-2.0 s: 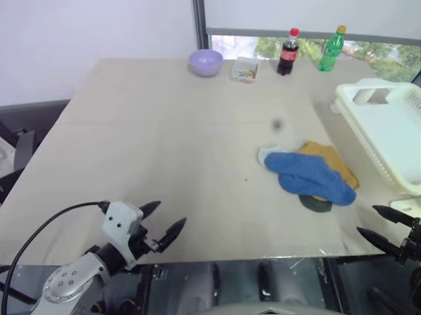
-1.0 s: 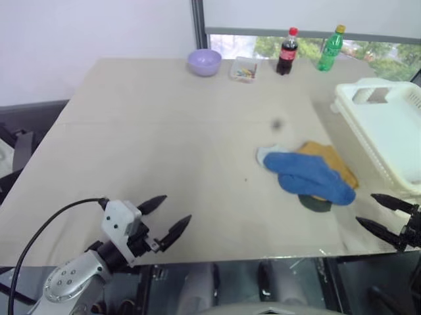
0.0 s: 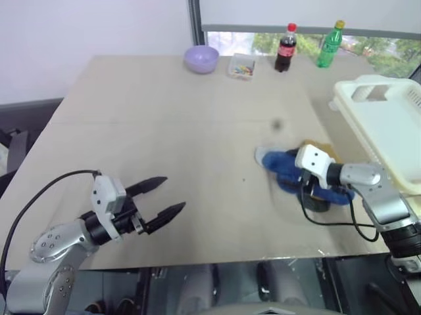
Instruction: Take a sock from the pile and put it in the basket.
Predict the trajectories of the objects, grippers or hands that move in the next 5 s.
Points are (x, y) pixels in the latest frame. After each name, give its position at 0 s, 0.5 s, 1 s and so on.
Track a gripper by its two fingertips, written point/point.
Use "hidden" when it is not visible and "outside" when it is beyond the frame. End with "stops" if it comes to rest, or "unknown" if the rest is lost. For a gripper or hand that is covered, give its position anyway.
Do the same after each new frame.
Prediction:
blue sock: (305, 170) (303, 170) (298, 169) (253, 181) (228, 193) (228, 191) (227, 191) (201, 182) (200, 188) stops
left gripper: (168, 178)/(185, 202) (170, 175)/(188, 200) (172, 175)/(190, 200) (170, 173)/(189, 197) (164, 174)/(182, 198) (163, 175)/(182, 198) (163, 172)/(181, 196) (162, 172)/(181, 196) (168, 170)/(184, 196) (173, 169)/(187, 195) (176, 169)/(189, 196)
right gripper: (287, 152)/(279, 180) (279, 159)/(276, 168) (272, 161)/(271, 164) (227, 178)/(225, 182) (186, 176)/(175, 209) (250, 174)/(241, 199) (251, 190)/(248, 194) (225, 180)/(223, 184) (246, 166)/(237, 188) (270, 169)/(265, 182) (287, 176)/(285, 179)

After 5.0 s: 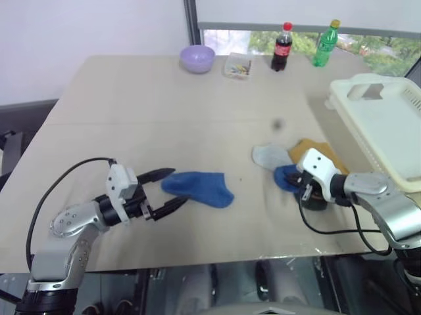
blue sock: (310, 181) (297, 175) (262, 165) (227, 160) (209, 158) (208, 158) (207, 158) (205, 158) (197, 150) (195, 181) (196, 185)
light grey sock: (279, 165) (274, 159) (274, 155) (276, 155) (270, 156) stops
mustard yellow sock: (311, 173) (303, 170) (299, 167) (301, 168) (295, 167) stops
mustard yellow sock: (326, 163) (321, 164) (319, 166) (320, 166) (314, 164) (314, 164) (313, 164) (311, 164) (314, 164) stops
dark green sock: (307, 188) (296, 183) (291, 180) (292, 181) (287, 179) stops
left gripper: (176, 169)/(189, 196) (177, 168)/(191, 195) (172, 160)/(187, 185) (165, 149)/(182, 172) (173, 134)/(189, 150) (172, 140)/(189, 156) (177, 145)/(187, 155) (182, 152)/(183, 154) (173, 146)/(174, 148) (164, 169)/(165, 172) (168, 177)/(168, 179)
right gripper: (287, 176)/(285, 179) (274, 161)/(273, 164) (254, 150)/(250, 157) (243, 146)/(235, 159) (251, 155)/(238, 166) (247, 157)/(234, 165) (237, 166)/(234, 169) (234, 167)/(232, 169) (229, 150)/(228, 153) (226, 193)/(224, 196) (224, 197)/(222, 200)

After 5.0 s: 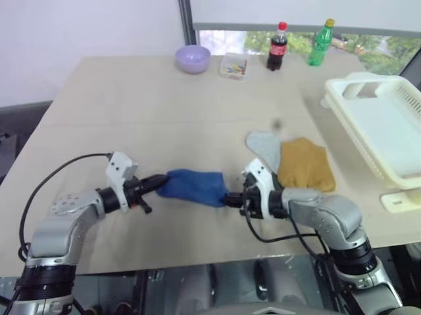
blue sock: (196, 188) (199, 187) (200, 186) (201, 185) (199, 184) (201, 184) (203, 183) (210, 182) (219, 180) stops
blue sock: (196, 185) (199, 184) (201, 183) (202, 182) (201, 182) (202, 181) (204, 181) (210, 180) (219, 178) stops
left gripper: (168, 177)/(168, 179) (173, 173)/(174, 176) (175, 173)/(176, 175) (176, 173)/(177, 175) (161, 161)/(174, 169) (177, 163)/(184, 170) (193, 166)/(195, 170) (205, 166)/(205, 169) (214, 164)/(215, 167) (216, 161)/(216, 164) (215, 159)/(215, 163)
right gripper: (224, 197)/(222, 200) (218, 185)/(215, 195) (212, 170)/(207, 188) (213, 169)/(207, 189) (212, 169)/(205, 188) (211, 170)/(205, 188) (210, 171)/(205, 188) (217, 166)/(210, 186) (229, 159)/(220, 183) (232, 154)/(221, 177) (230, 155)/(222, 172)

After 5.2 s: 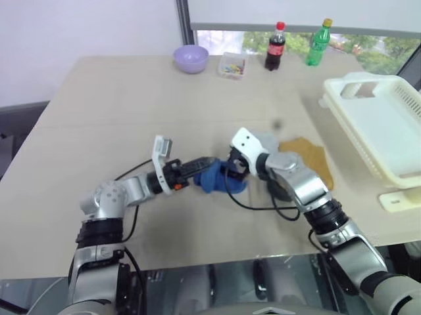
blue sock: (219, 178) (222, 176) (223, 175) (224, 173) (225, 174) (226, 175) (228, 175) (236, 171) (261, 156) (331, 131) (394, 126)
blue sock: (219, 177) (222, 175) (223, 173) (224, 172) (225, 173) (226, 173) (228, 174) (236, 170) (261, 155) (331, 130) (394, 125)
light grey sock: (268, 156) (269, 156) (270, 155) (271, 155) (272, 155) (272, 155) (272, 155) (273, 155) (275, 156) stops
mustard yellow sock: (293, 167) (294, 167) (296, 167) (298, 167) (299, 167) (299, 167) (298, 167) (300, 168) stops
mustard yellow sock: (314, 164) (314, 164) (316, 165) (318, 166) (319, 166) (319, 166) (318, 165) (320, 166) (323, 168) stops
dark green sock: (286, 179) (286, 179) (288, 179) (289, 179) (290, 180) (290, 180) (289, 180) (291, 180) stops
left gripper: (215, 159)/(215, 162) (222, 157)/(222, 161) (227, 155)/(226, 159) (231, 153)/(230, 158) (234, 151)/(230, 159) (234, 151)/(230, 159) (234, 150)/(231, 159) (221, 153)/(226, 162) (225, 154)/(235, 168) (258, 143)/(268, 166) (275, 132)/(285, 157)
right gripper: (230, 155)/(222, 170) (239, 147)/(228, 162) (249, 150)/(232, 164) (251, 156)/(233, 171) (244, 159)/(224, 171) (242, 159)/(222, 170) (239, 168)/(226, 175) (243, 170)/(236, 174) (265, 159)/(262, 161) (335, 134)/(332, 137) (398, 117)/(399, 131)

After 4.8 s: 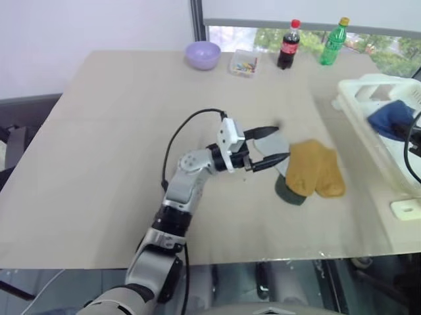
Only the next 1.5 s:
blue sock: (393, 121) (397, 133) (395, 135) (388, 133)
blue sock: (393, 120) (397, 132) (395, 134) (388, 133)
left gripper: (280, 128)/(290, 154) (269, 138)/(278, 162) (231, 169)/(242, 189) (209, 192)/(221, 211)
right gripper: (395, 125)/(392, 128) (404, 106)/(410, 135) (359, 161)/(348, 183) (345, 191)/(325, 209)

